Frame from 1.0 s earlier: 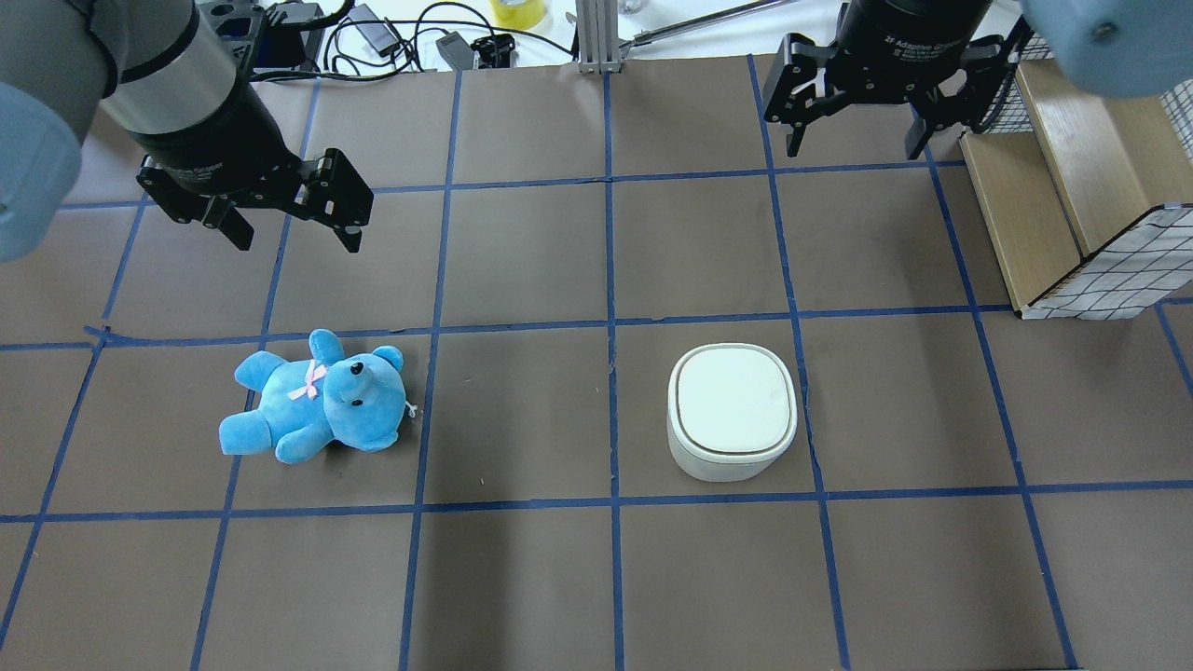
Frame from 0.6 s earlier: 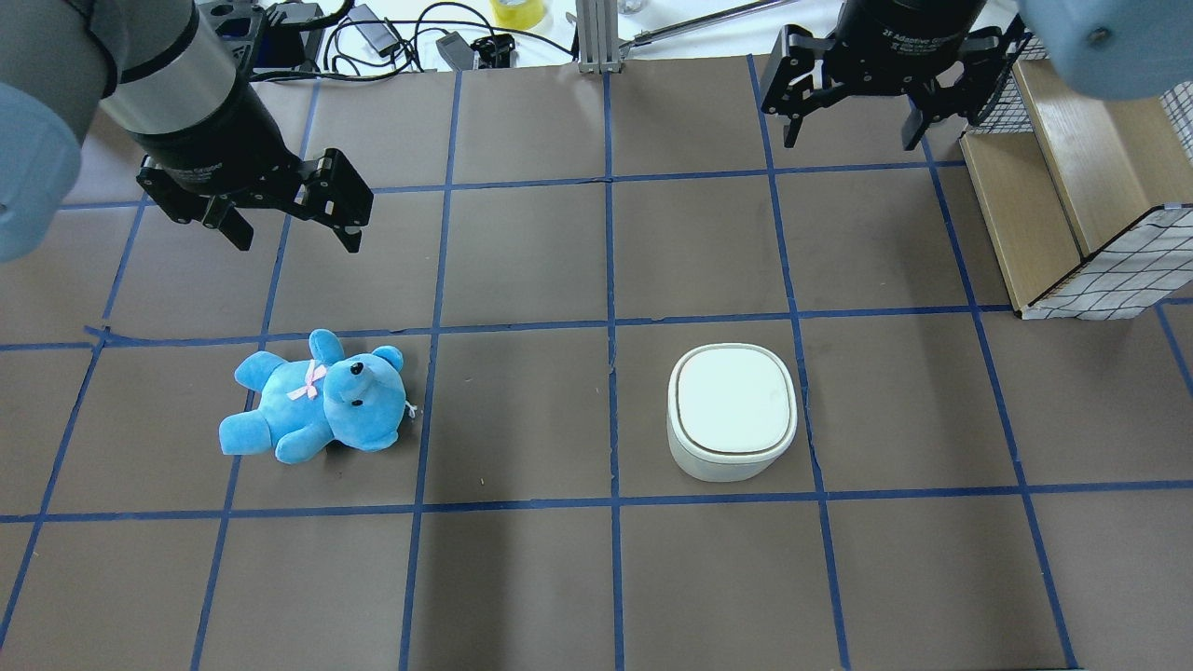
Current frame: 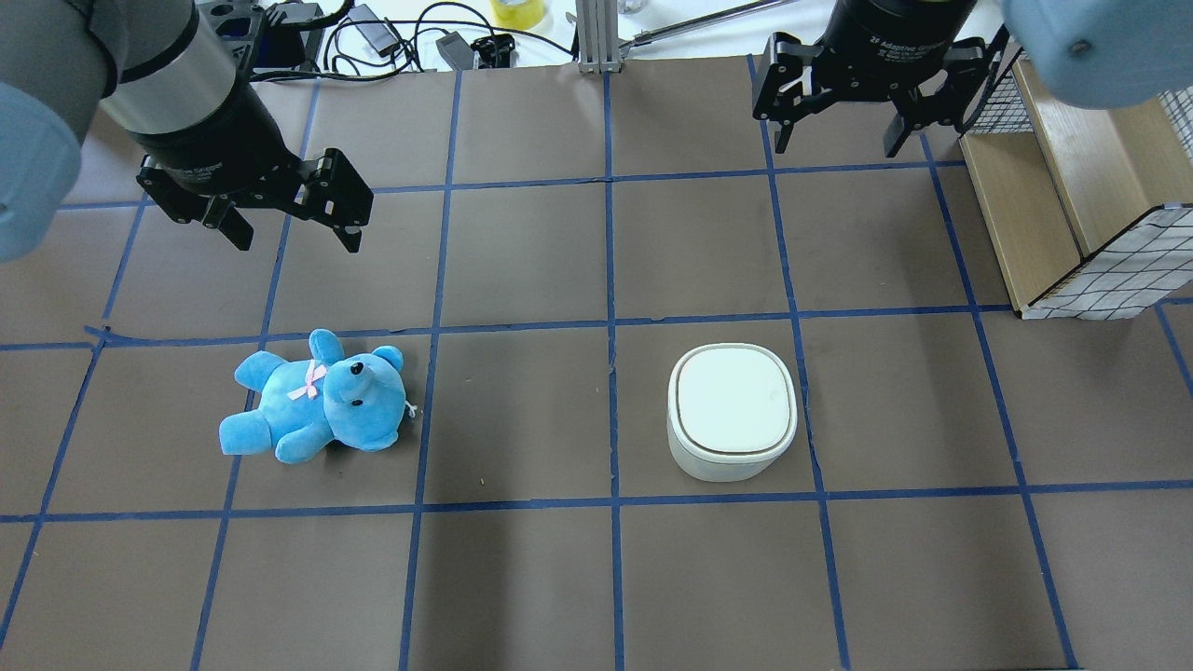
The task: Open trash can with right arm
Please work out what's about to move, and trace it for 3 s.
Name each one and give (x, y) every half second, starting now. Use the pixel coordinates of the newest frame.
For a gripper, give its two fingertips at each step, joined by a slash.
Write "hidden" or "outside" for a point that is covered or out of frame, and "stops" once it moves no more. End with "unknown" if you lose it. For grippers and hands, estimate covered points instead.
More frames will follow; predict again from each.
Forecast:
robot's right gripper: (781, 144)/(887, 148) (769, 192)/(794, 194) (752, 314)/(752, 314) (771, 381)/(771, 381) (770, 390)/(770, 390) (760, 326)/(772, 326) (727, 228)/(826, 232)

